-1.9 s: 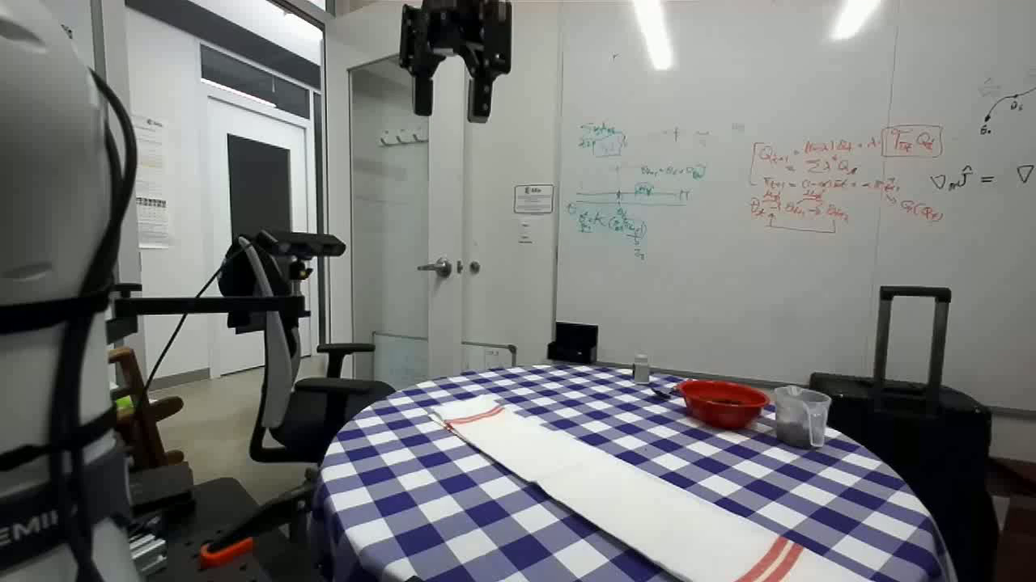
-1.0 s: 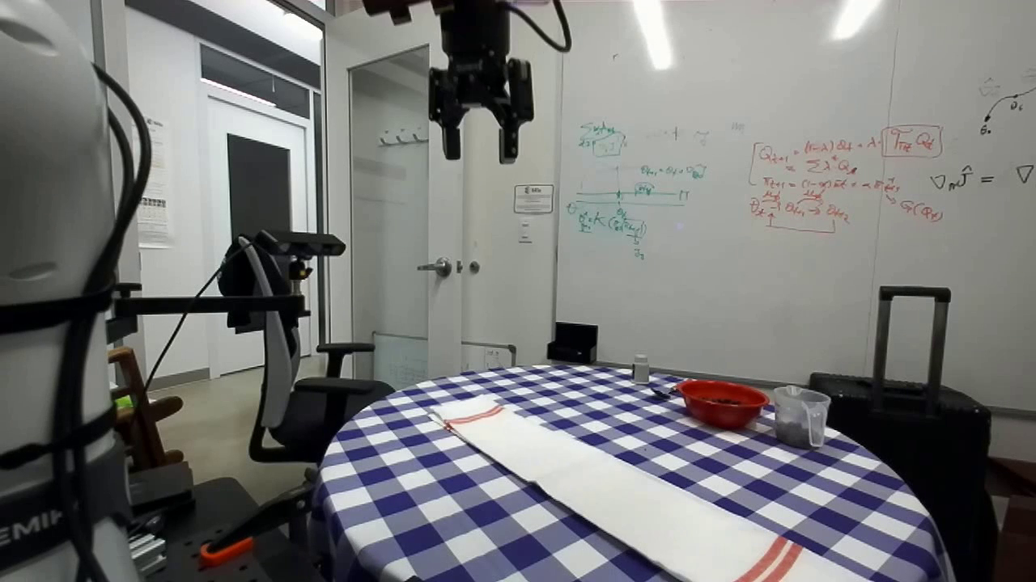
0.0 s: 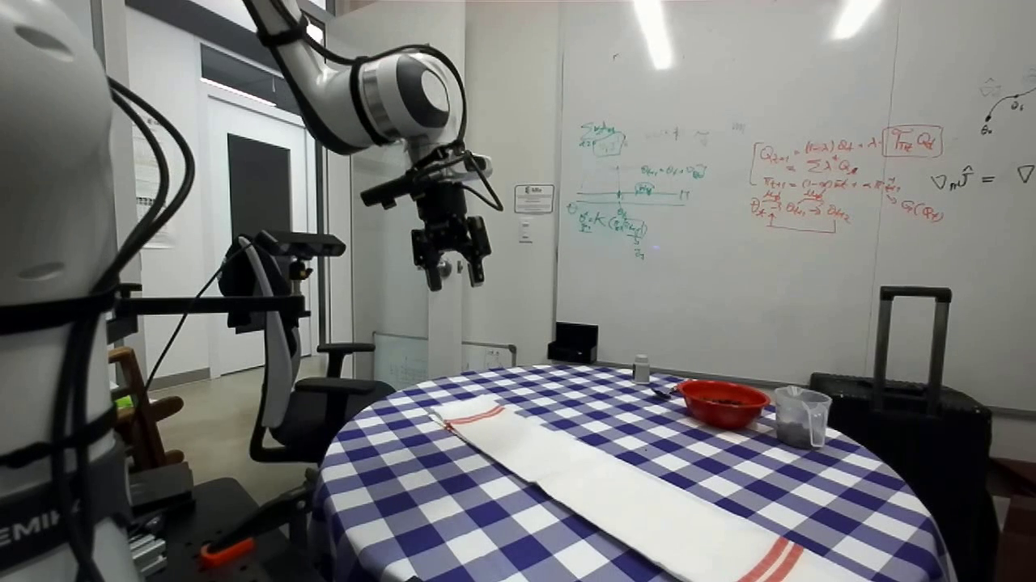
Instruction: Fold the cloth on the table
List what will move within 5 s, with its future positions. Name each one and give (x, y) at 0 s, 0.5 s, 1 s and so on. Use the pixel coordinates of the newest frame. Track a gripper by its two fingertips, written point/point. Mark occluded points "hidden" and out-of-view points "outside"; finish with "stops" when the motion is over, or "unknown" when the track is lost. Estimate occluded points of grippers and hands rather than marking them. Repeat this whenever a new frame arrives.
white cloth with red stripes: (622, 493) (622, 493) (622, 493) (622, 493) (622, 493) (622, 493) (622, 493) (619, 491) (610, 486) (565, 457) (509, 408)
gripper: (478, 286)/(440, 291) (527, 317)/(492, 318) (516, 346)/(483, 346) (508, 369)/(476, 369) (509, 382)/(478, 382) (508, 385)/(480, 385) (506, 394)/(478, 394) (503, 402)/(488, 402) (497, 399)/(494, 399) (467, 345)/(464, 345) (444, 280)/(441, 280)

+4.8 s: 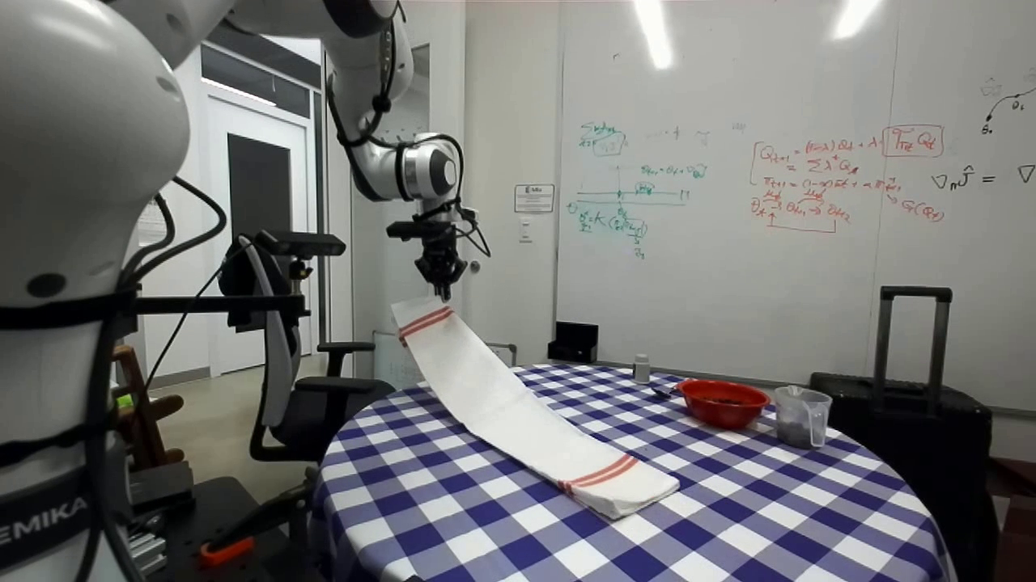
white cloth with red stripes: (513, 419) (504, 393) (526, 380) (549, 368) (573, 356) (599, 353) (619, 359) (637, 368) (631, 393) (607, 402) (588, 403)
gripper: (447, 303)/(444, 302) (460, 257)/(456, 257) (501, 224)/(497, 224) (566, 182)/(561, 184) (606, 187)/(601, 189) (647, 196)/(641, 199) (688, 181)/(683, 184) (672, 215)/(666, 218) (648, 257)/(642, 259) (594, 279)/(589, 281) (565, 289)/(560, 291)

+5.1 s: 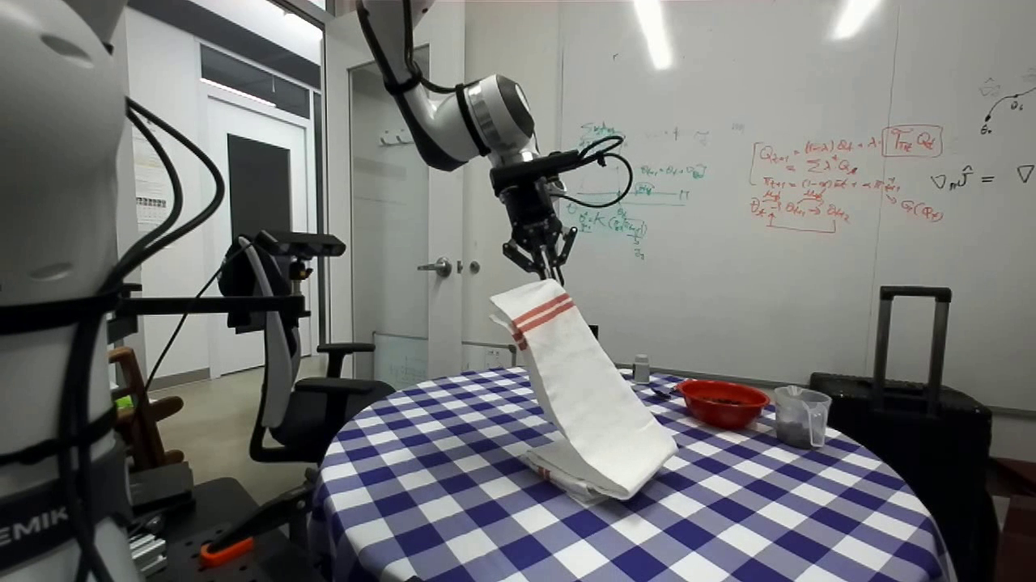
white cloth with red stripes: (586, 403) (560, 407) (554, 410) (557, 412) (567, 414) (579, 422) (590, 430) (593, 439) (592, 449) stops
gripper: (561, 291)/(556, 292) (529, 297)/(524, 298) (517, 304)/(513, 304) (537, 310)/(532, 310) (575, 317)/(570, 317) (602, 338)/(596, 339) (626, 350)/(622, 352) (627, 377)/(622, 379) (622, 403)/(618, 404) (584, 412)/(579, 414) (573, 404)/(568, 405)

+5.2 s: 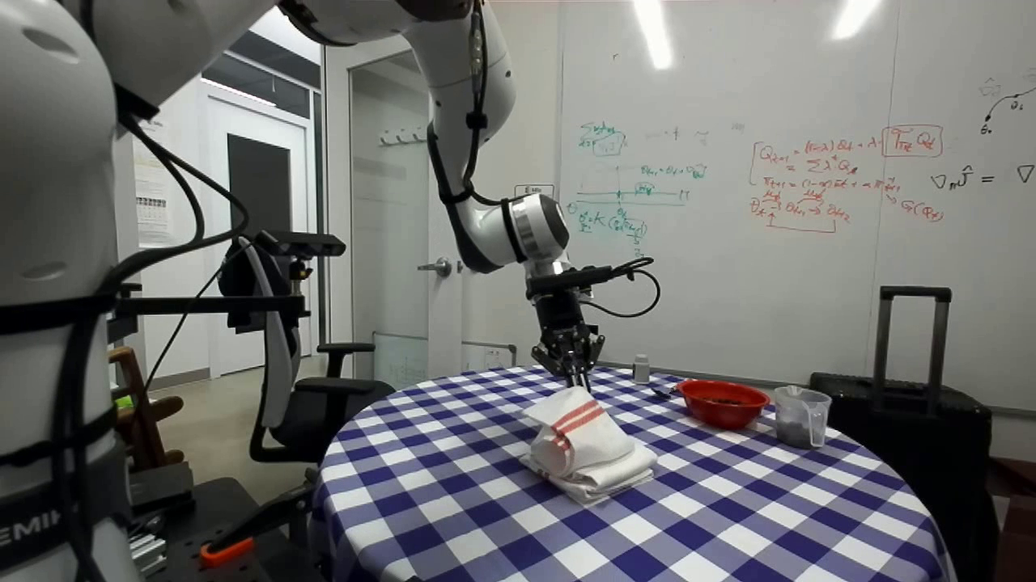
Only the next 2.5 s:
gripper: (586, 398)/(581, 399) (603, 408)/(598, 409) (623, 422)/(606, 427) (596, 378)/(553, 378) (578, 292)/(534, 285) (581, 243)/(530, 242)

